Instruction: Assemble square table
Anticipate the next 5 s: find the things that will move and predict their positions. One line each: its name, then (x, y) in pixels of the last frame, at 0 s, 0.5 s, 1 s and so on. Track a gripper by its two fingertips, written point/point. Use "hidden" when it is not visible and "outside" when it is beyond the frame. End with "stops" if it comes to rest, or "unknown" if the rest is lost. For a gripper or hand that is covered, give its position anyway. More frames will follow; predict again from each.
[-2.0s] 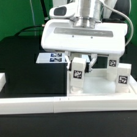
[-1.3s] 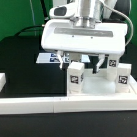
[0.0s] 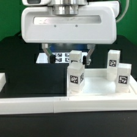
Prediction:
white table leg with tags: (76, 78) (76, 78) (76, 78) (77, 78) (79, 78) (79, 78) (79, 78) (79, 78) (79, 78) (79, 78) (80, 78)
gripper: (53, 62)/(82, 64) (59, 68)/(87, 70) (62, 72)/(90, 74) (70, 72)/(81, 74) (71, 70)/(76, 74) (78, 68)/(77, 72) (75, 66)/(88, 75) (68, 70)/(92, 76) (70, 72)/(88, 76) (74, 73)/(81, 76) (84, 74)/(82, 77)

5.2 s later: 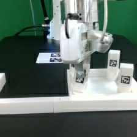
white table leg with tags: (81, 78) (79, 79) (79, 79) (79, 79) (79, 79) (80, 79) (79, 79) stops
gripper: (85, 74)/(82, 77) (76, 72)/(88, 78) (70, 72)/(92, 77) (73, 73)/(88, 76) (77, 73)/(84, 76) (84, 74)/(83, 77) (81, 72)/(88, 78) (74, 73)/(92, 78) (67, 75)/(92, 79) (74, 76)/(84, 78) (78, 75)/(80, 78)

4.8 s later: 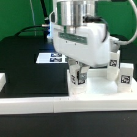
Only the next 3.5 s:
gripper: (75, 75)/(80, 78) (81, 75)/(79, 78) (75, 74)/(83, 81) (70, 75)/(88, 80) (69, 78)/(87, 81) (74, 78)/(83, 81) (73, 77)/(76, 80) (79, 77)/(77, 81)

